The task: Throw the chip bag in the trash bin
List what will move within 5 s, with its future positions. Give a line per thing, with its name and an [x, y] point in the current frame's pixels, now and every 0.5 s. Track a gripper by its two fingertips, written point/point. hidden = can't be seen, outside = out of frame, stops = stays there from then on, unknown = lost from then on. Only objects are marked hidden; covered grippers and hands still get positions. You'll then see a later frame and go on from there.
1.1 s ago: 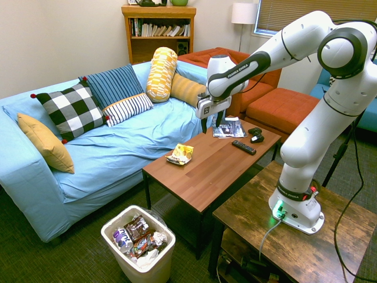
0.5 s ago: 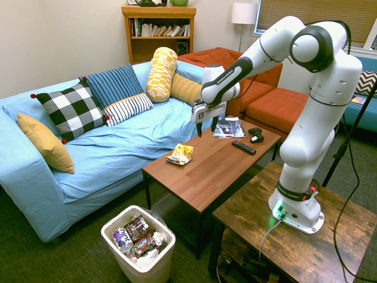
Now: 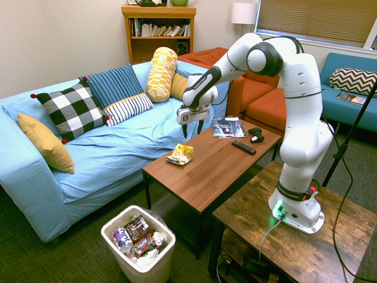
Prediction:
yellow chip bag: [180, 154] [180, 154] [180, 155] [179, 155] [178, 156] [177, 156] [177, 151] [159, 142] [140, 179] [139, 212] [142, 227]
white robot gripper with black fingers: [186, 138]/[199, 134] [181, 145]/[194, 141] [178, 152]/[191, 148] [178, 154]/[190, 151] [179, 155]/[189, 152] [183, 153]/[187, 152] [183, 147]/[185, 146] [165, 137]/[166, 137] [144, 171]/[146, 169] [140, 201]/[142, 199] [139, 208]/[146, 197]

